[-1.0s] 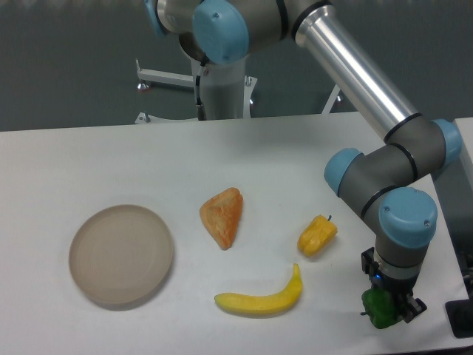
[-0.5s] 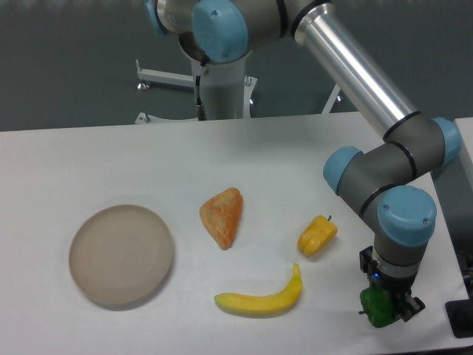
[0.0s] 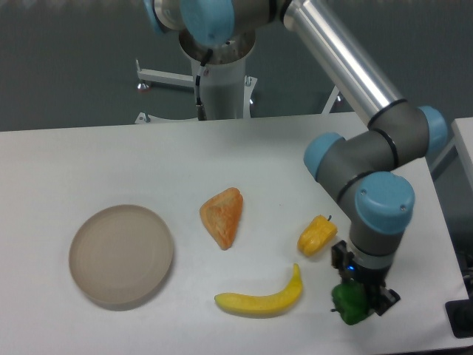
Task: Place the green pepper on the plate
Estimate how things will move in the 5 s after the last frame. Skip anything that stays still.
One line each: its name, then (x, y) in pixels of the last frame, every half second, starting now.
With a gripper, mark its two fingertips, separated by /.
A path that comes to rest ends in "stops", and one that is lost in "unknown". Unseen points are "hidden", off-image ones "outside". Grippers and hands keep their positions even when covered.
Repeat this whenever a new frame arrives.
green pepper: (352, 302) (272, 274) (190, 261) (145, 250) (117, 240) (117, 247) (120, 254) stops
gripper: (367, 307)/(354, 292) (287, 274)/(273, 263) (195, 258)/(179, 250) (141, 245)/(125, 239) (126, 237)/(110, 231) (124, 246)/(109, 240) (129, 252)/(114, 245) (129, 252)/(115, 245) (130, 253)/(114, 245) (133, 254)/(111, 243) (137, 251)/(101, 233)

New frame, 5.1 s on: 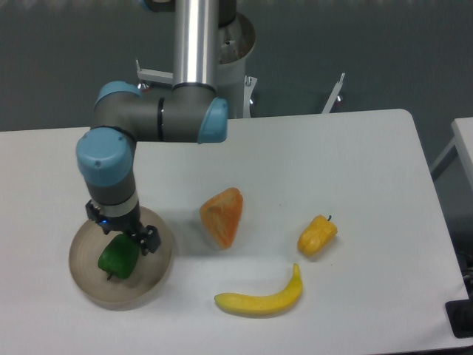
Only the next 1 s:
gripper: (138, 249)/(102, 230) (224, 246)/(188, 226) (315, 232)/(279, 208)

